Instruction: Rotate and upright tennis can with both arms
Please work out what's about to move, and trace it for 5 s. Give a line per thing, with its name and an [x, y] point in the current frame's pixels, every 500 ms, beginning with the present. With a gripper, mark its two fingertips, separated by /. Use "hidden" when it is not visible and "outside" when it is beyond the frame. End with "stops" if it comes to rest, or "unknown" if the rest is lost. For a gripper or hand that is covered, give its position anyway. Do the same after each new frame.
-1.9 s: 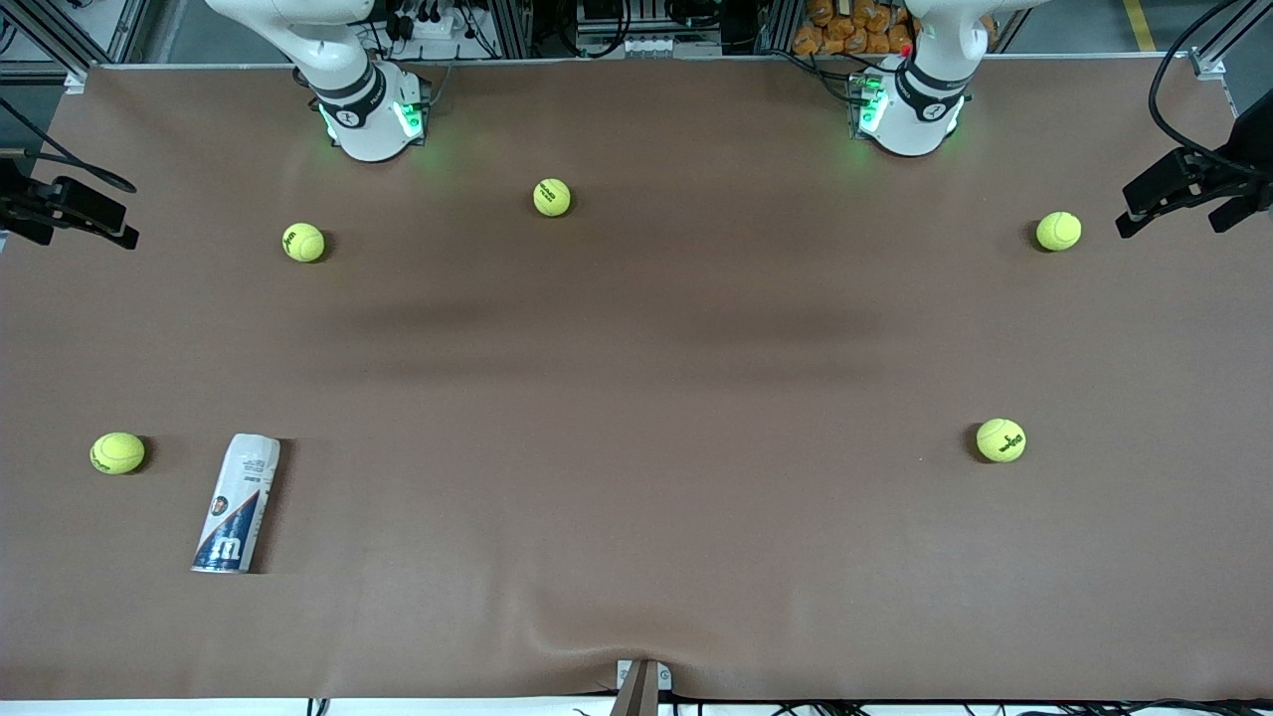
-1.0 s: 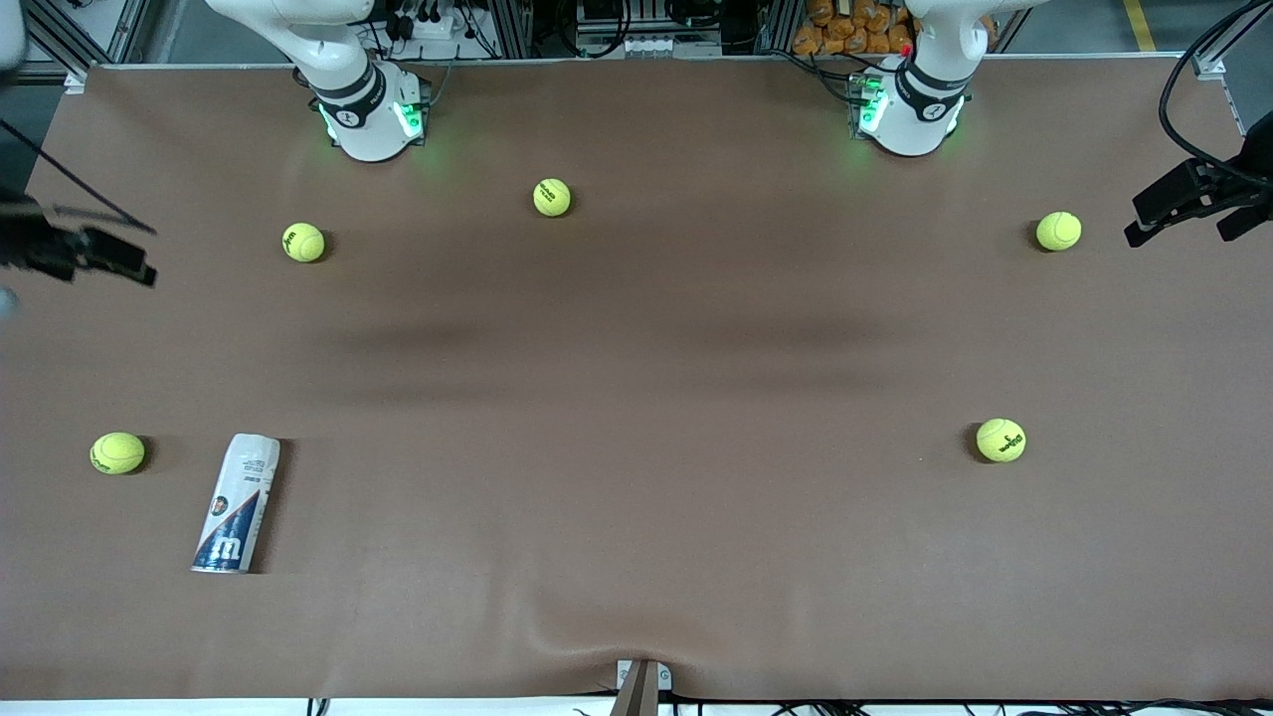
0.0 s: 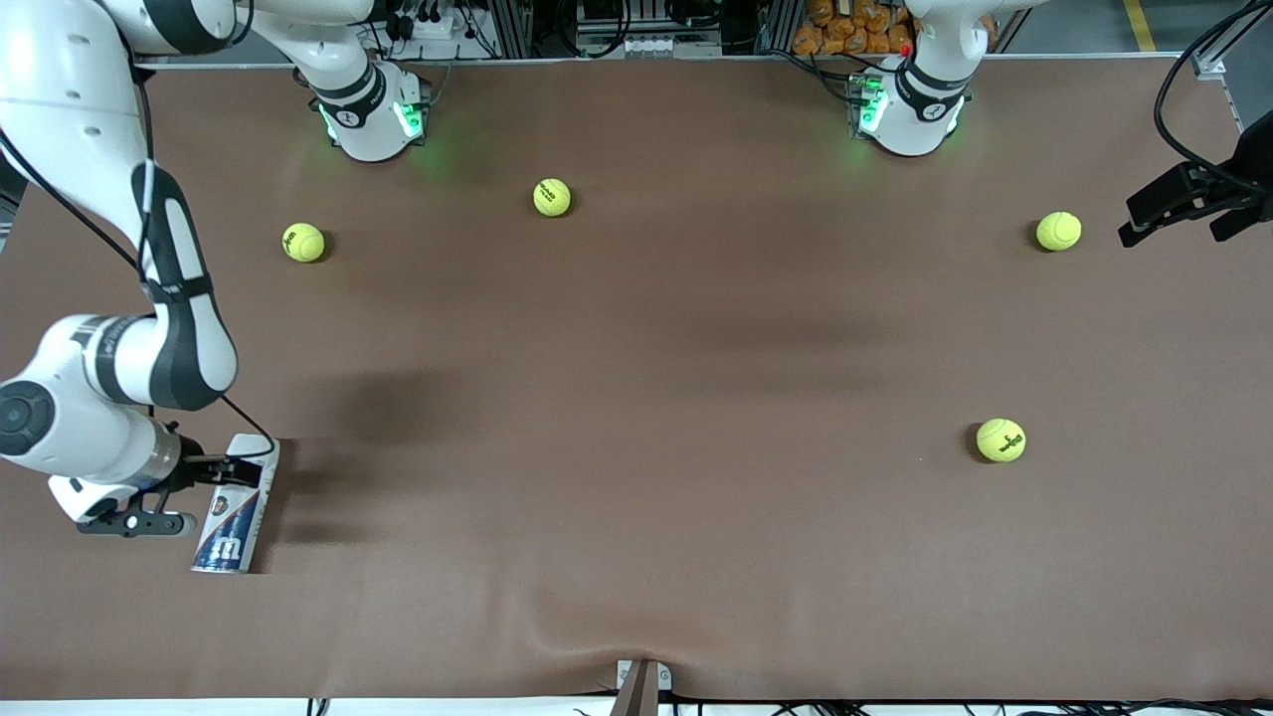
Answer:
white and blue tennis ball can: [237, 503] [237, 503] [238, 503] [237, 504] [276, 512] [379, 528] [579, 449] [625, 408] [625, 412] [624, 411] [623, 392]
robot's left gripper: [1126, 241]/[1210, 234] [1120, 248]/[1204, 242] [1115, 254]/[1198, 248] [1115, 254]/[1198, 248] [1104, 267]/[1185, 262] [1094, 275]/[1173, 270] [1074, 282]/[1153, 279] [1048, 286]/[1126, 287] [1042, 296]/[1119, 297] [1028, 310]/[1102, 311] [955, 344]/[1025, 349]
robot's right gripper: [194, 480]/[253, 481] [209, 501]/[265, 502] [206, 502]/[261, 503] [219, 502]/[260, 503] [241, 518]/[282, 509] [355, 539]/[390, 508] [563, 467]/[571, 427] [628, 427]/[626, 388] [627, 437]/[622, 389] [635, 427]/[632, 375] [543, 459]/[557, 400]

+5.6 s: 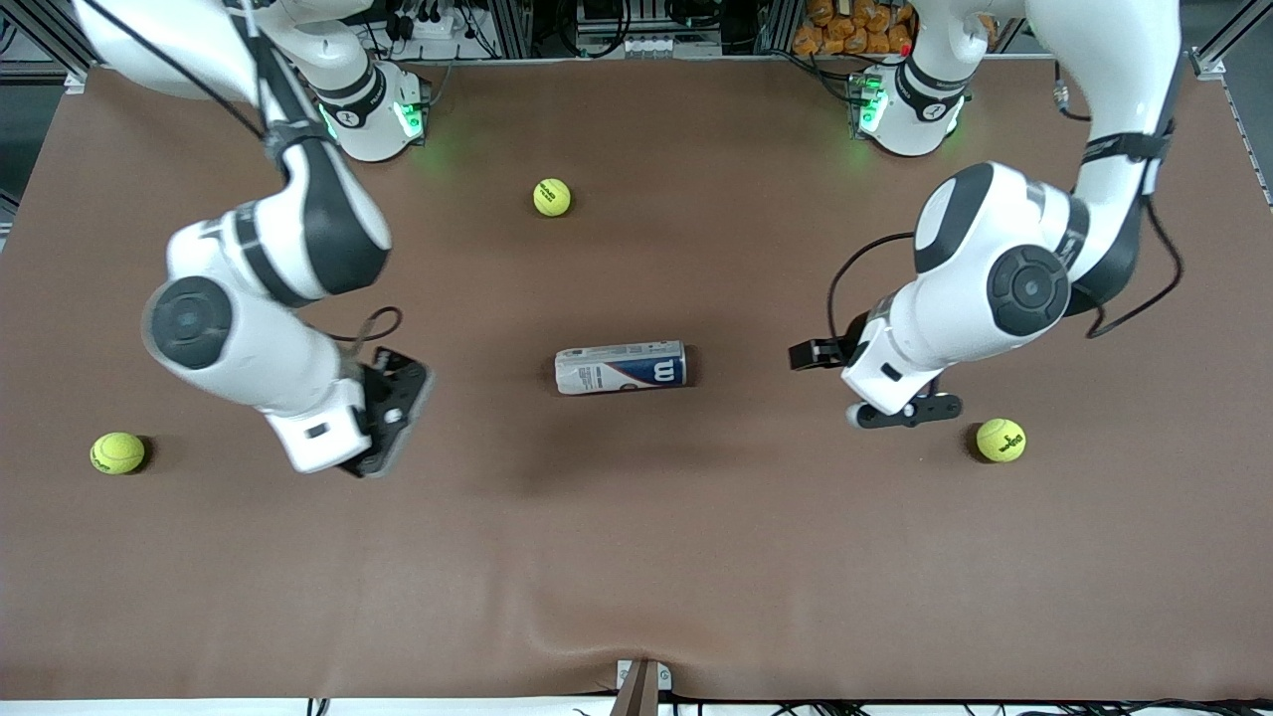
white and blue tennis ball can: [621, 368] [621, 370] [622, 380] [623, 388] [623, 385] [623, 383] [623, 384] [623, 386] [623, 386] [622, 393] [621, 403]
robot's left gripper: [801, 363]/[862, 357] [760, 370]/[814, 362] [733, 381]/[779, 371] [709, 381]/[748, 367] [697, 386]/[726, 373] [693, 387]/[717, 375] [689, 392]/[708, 380] [683, 391]/[700, 381] [669, 388]/[683, 378] [664, 390]/[673, 383] [664, 400]/[665, 399]
robot's right gripper: [388, 455]/[419, 393] [299, 467]/[341, 407] [251, 444]/[306, 387] [149, 386]/[220, 340] [64, 319]/[149, 293] [55, 269]/[139, 259] [34, 237]/[119, 238] [21, 237]/[104, 240] [26, 244]/[107, 248] [20, 246]/[102, 249] [39, 253]/[120, 255]

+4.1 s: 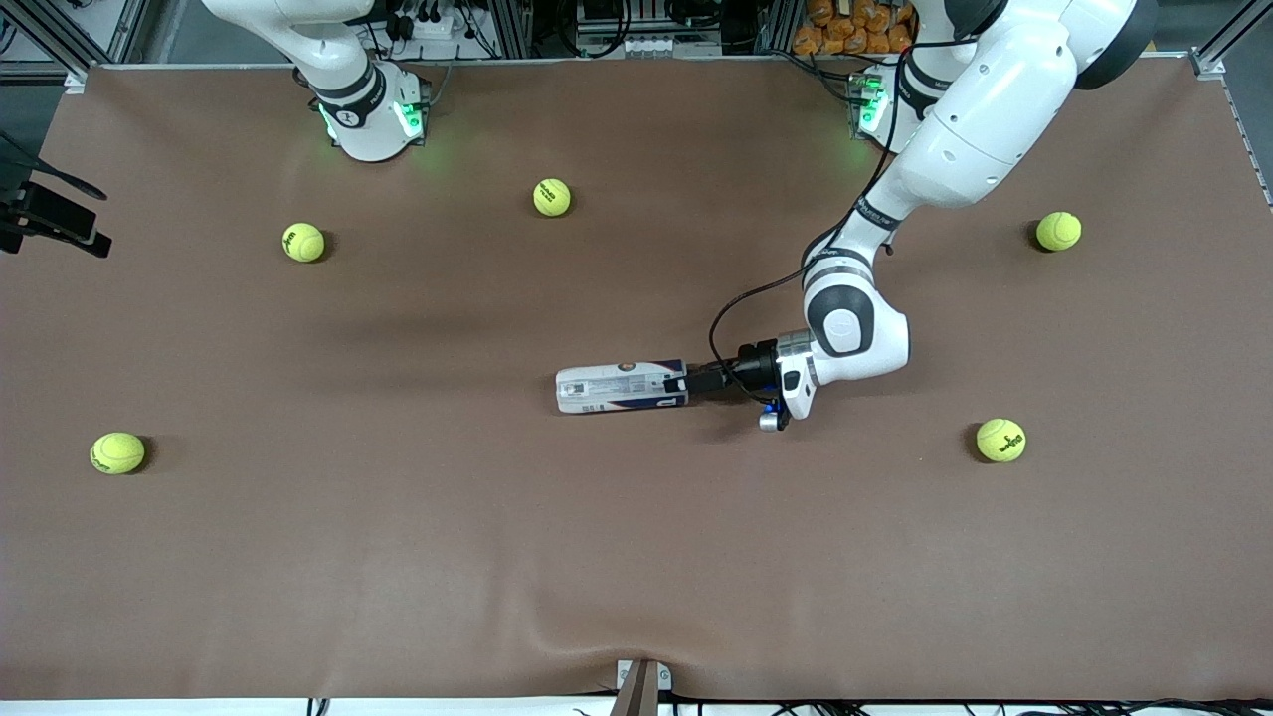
white and blue tennis ball can: [623, 386] [622, 395] [621, 404] [618, 417] [631, 422] [646, 415] [659, 405] [659, 397] [647, 380] [634, 364] [638, 354]
robot's left gripper: [666, 388]/[680, 378] [664, 390]/[671, 385] [664, 405]/[664, 404] [663, 428]/[664, 427] [678, 432]/[678, 431] [707, 429]/[707, 428] [707, 419]/[708, 418] [702, 412]/[703, 411] [679, 395]/[681, 394] [648, 373]/[650, 372] [622, 350]/[625, 349]
robot's right gripper: [23, 245]/[105, 249] [23, 246]/[105, 250] [39, 254]/[120, 256] [42, 255]/[123, 257] [45, 256]/[126, 257] [38, 257]/[120, 259] [39, 257]/[120, 259] [43, 258]/[124, 260] [49, 259]/[129, 261] stops

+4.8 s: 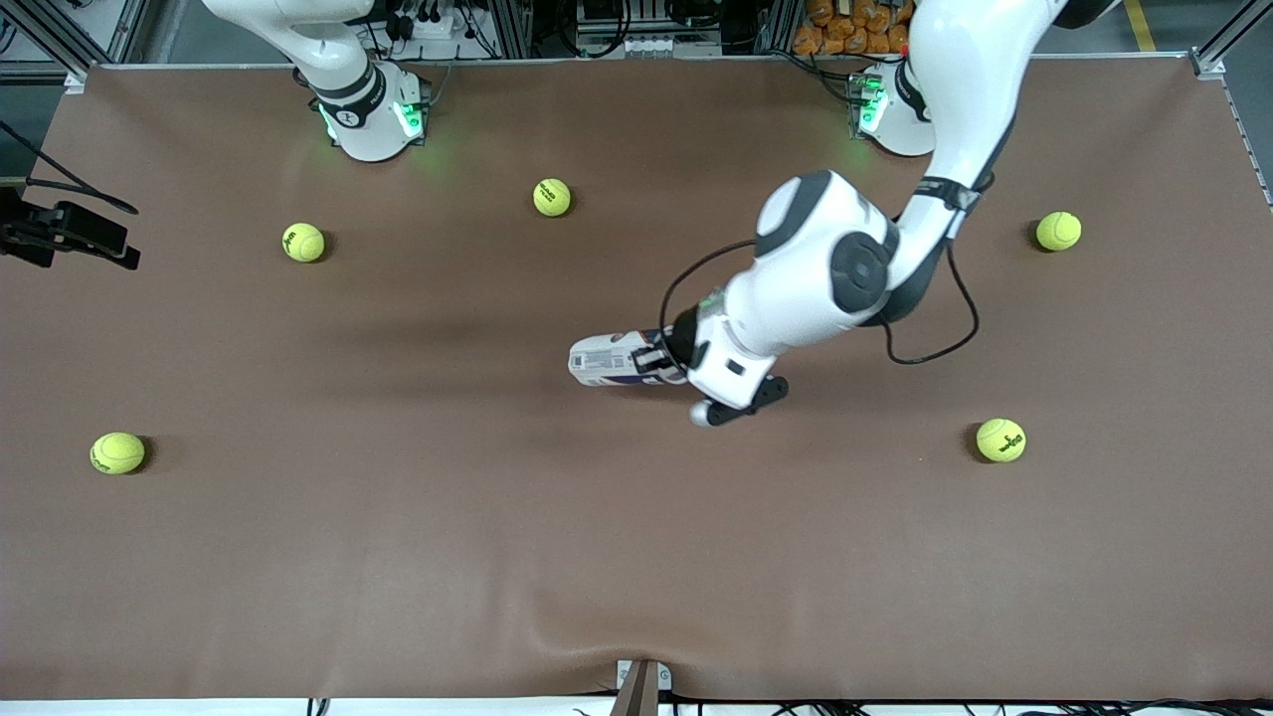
white and blue tennis ball can: [631, 358] [645, 350] [660, 341] [672, 334] stops
robot's left gripper: [637, 364]/[639, 363] [619, 341]/[622, 341] [643, 331]/[646, 330] [646, 332]/[649, 332] [640, 333]/[653, 332] [617, 333]/[670, 328] [622, 327]/[686, 319] [671, 324]/[739, 308] [772, 313]/[848, 296] [894, 273]/[981, 261] [991, 273]/[1080, 267]

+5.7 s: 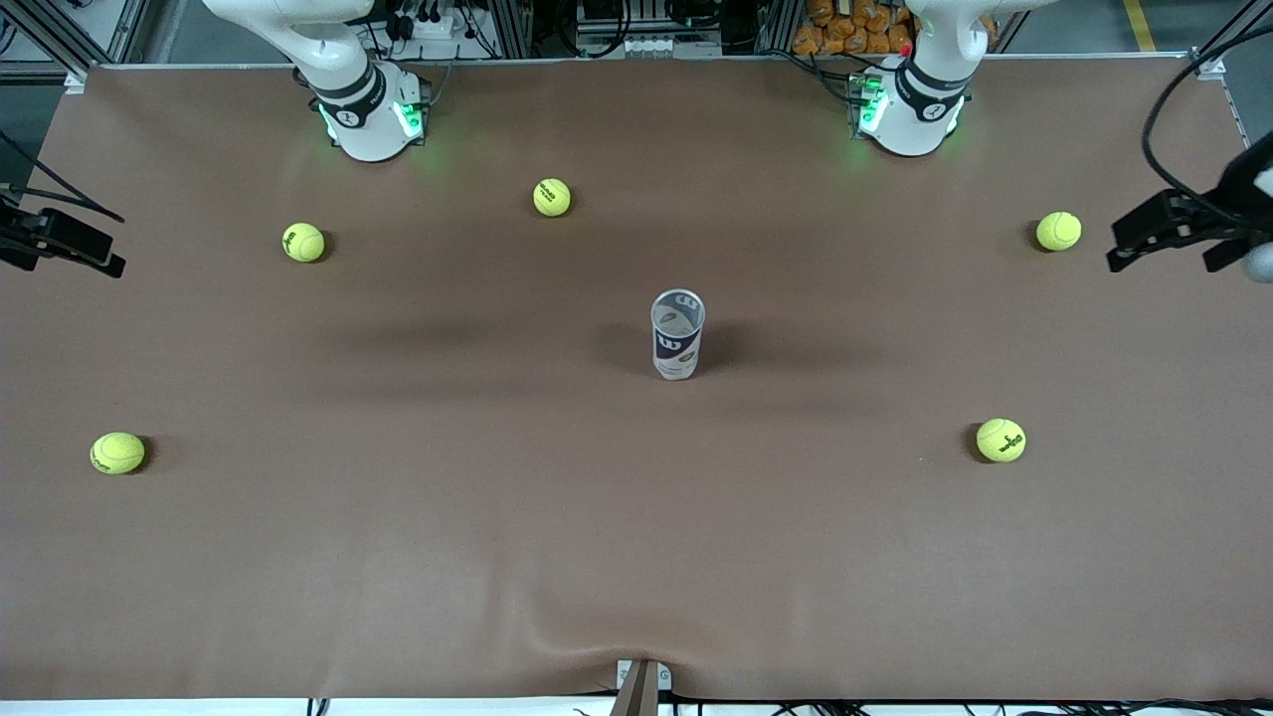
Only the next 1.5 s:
robot's left gripper: [1111, 265]/[1201, 264] [1129, 266]/[1220, 267] [1109, 261]/[1197, 259] [1102, 214]/[1192, 209]

